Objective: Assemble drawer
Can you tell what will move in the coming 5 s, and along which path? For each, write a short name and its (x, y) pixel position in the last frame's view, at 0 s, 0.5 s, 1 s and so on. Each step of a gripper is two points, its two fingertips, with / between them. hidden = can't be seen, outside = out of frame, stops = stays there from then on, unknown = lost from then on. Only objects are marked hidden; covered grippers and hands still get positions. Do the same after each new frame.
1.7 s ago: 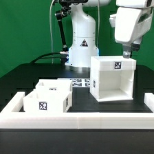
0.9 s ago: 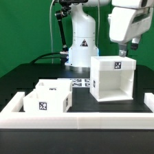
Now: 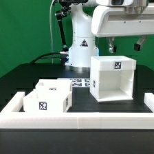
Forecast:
white drawer housing: (113, 78) (113, 78) (113, 78) (112, 78) (112, 78) (112, 79) (112, 83) (114, 83) (120, 89) (121, 90) (121, 89)
gripper: (115, 52)/(135, 50) (116, 58)/(135, 56) (118, 63)/(137, 61) (124, 63)/(131, 63) (127, 63)/(128, 63) (127, 63)/(128, 63) (129, 67)/(130, 67) (130, 67)/(131, 67) (138, 71)/(139, 71) (139, 72)/(141, 72) (142, 73)/(143, 73)

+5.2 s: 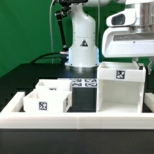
white drawer housing: (121, 89) (122, 88) (124, 88) (129, 88) (134, 90) (138, 92) stops
gripper: (142, 74)/(144, 74) (143, 74)/(145, 74) (141, 75)/(142, 75) (141, 75)/(142, 75) (142, 77)/(143, 78) (146, 80)/(146, 81) (144, 79)/(150, 81) (134, 65)/outside (129, 64)/outside (119, 64)/(149, 61) (86, 67)/(115, 64)

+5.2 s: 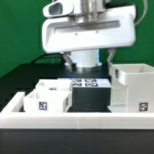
white drawer with knob: (47, 103) (47, 103) (47, 103) (47, 103) (47, 103) (47, 103) (48, 103) (54, 101) (59, 103) (64, 104) (73, 105)
gripper: (71, 72)/(99, 70) (64, 75)/(91, 73) (54, 88)/(79, 87) (54, 101)/(78, 102) (57, 106)/(76, 106) (65, 106)/(68, 106) (66, 106)/(67, 106) (73, 99)/(74, 99) (70, 102)/(72, 101) (70, 103)/(71, 102) (70, 101)/(71, 100)

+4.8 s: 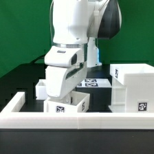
white drawer with knob: (67, 105) (81, 104) (84, 104) (86, 104) (89, 104) (91, 105) (99, 106) (102, 105) (102, 106) (103, 102) (104, 102)
gripper: (68, 102)/(69, 102) (79, 100)/(79, 100) (81, 101)/(81, 100) (89, 101)/(89, 100) (84, 101)/(84, 101) (85, 102)/(85, 102) (91, 104)/(91, 103) (93, 103)/(93, 103) (93, 104)/(93, 103) (95, 98)/(95, 97) (95, 99)/(94, 98)

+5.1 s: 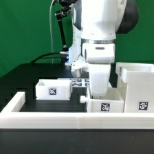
white drawer with knob: (105, 102) (106, 103) (108, 105) (108, 105) (108, 106) (108, 106) (108, 106) (108, 106) (113, 105) (117, 105) (121, 105)
gripper: (95, 99)/(95, 98) (95, 102)/(95, 101) (99, 102)/(99, 102) (100, 103)/(100, 102) (101, 100)/(101, 95) (91, 91)/(90, 84) (81, 98)/(80, 89) (83, 106)/(81, 96) (92, 108)/(91, 98) (97, 109)/(95, 98) (97, 109)/(95, 98)

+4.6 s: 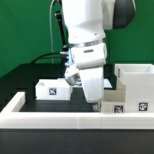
white drawer with knob: (118, 105) (122, 105) (126, 105) (131, 105) (135, 105) stops
gripper: (97, 109)/(96, 98) (97, 109)/(95, 98) (100, 108)/(97, 97) (114, 109)/(110, 98) (93, 109)/(91, 98) (68, 91)/(70, 82) (62, 85)/(67, 76) (55, 84)/(69, 77) (50, 80)/(70, 75) (51, 79)/(72, 76) (57, 86)/(77, 84)

